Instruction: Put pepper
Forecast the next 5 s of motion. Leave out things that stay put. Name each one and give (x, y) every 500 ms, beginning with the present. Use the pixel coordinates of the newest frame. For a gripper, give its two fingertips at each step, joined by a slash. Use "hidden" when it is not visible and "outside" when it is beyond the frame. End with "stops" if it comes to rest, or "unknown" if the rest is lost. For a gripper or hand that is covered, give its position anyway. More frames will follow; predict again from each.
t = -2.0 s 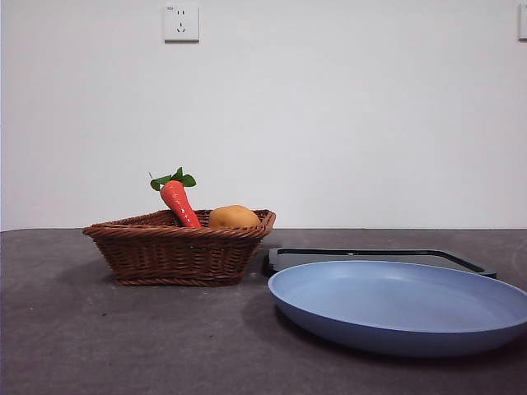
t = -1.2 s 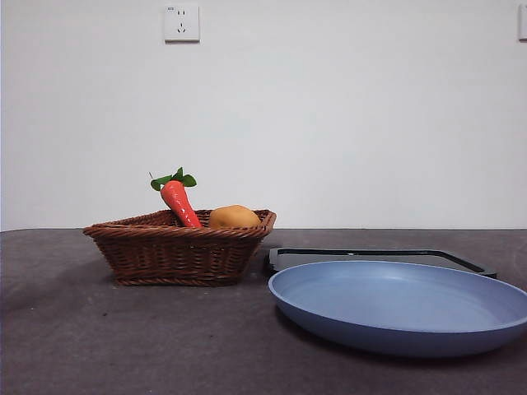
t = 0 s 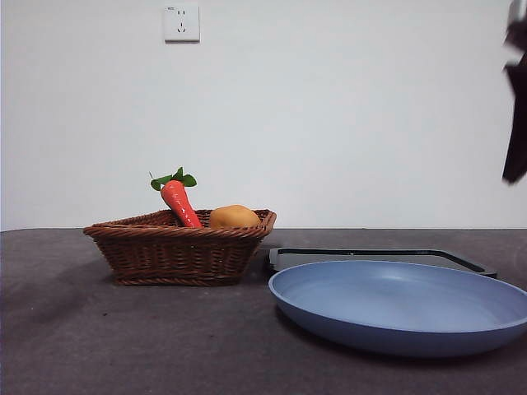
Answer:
blue plate: (401, 308) (401, 308) (398, 308) (413, 221) (441, 140) (449, 135) (449, 135) (449, 135) (430, 171) (398, 198) (394, 204)
green pepper: hidden hidden hidden hidden hidden hidden hidden (206, 228) (244, 137) (341, 158) (359, 188)
left gripper: outside outside outside (2, 73)/(49, 38) (138, 143)/(184, 133) (158, 235)/(202, 233) (173, 243)/(199, 242) (183, 233)/(201, 231) (217, 137)/(245, 138) (311, 160)/(342, 163) (322, 187)/(360, 189)
right gripper: (507, 182)/(525, 188) (470, 270)/(510, 285) (478, 295)/(495, 300) (494, 206)/(507, 211) outside outside outside outside (511, 168)/(523, 174) (482, 197)/(494, 201) (478, 204)/(490, 208)

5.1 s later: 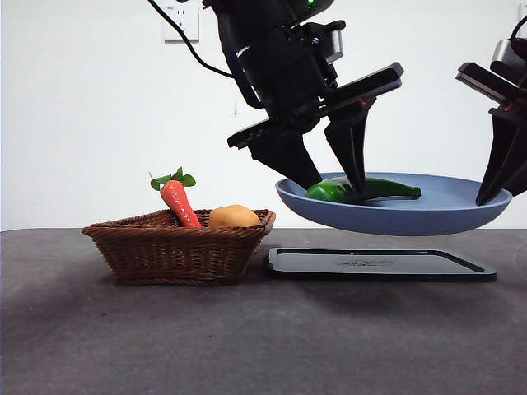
blue plate: (394, 204) (396, 207) (388, 211) (376, 249) stops
green pepper: (360, 191) (366, 195) (370, 203) (362, 242) stops
left gripper: (321, 190)/(361, 192) (314, 128)/(358, 109) outside outside outside outside outside outside outside outside outside
right gripper: (478, 204)/(490, 208) (481, 205)/(492, 209) (461, 207)/(471, 212) (442, 247)/(451, 253) (452, 180)/(473, 190) outside outside outside outside outside outside

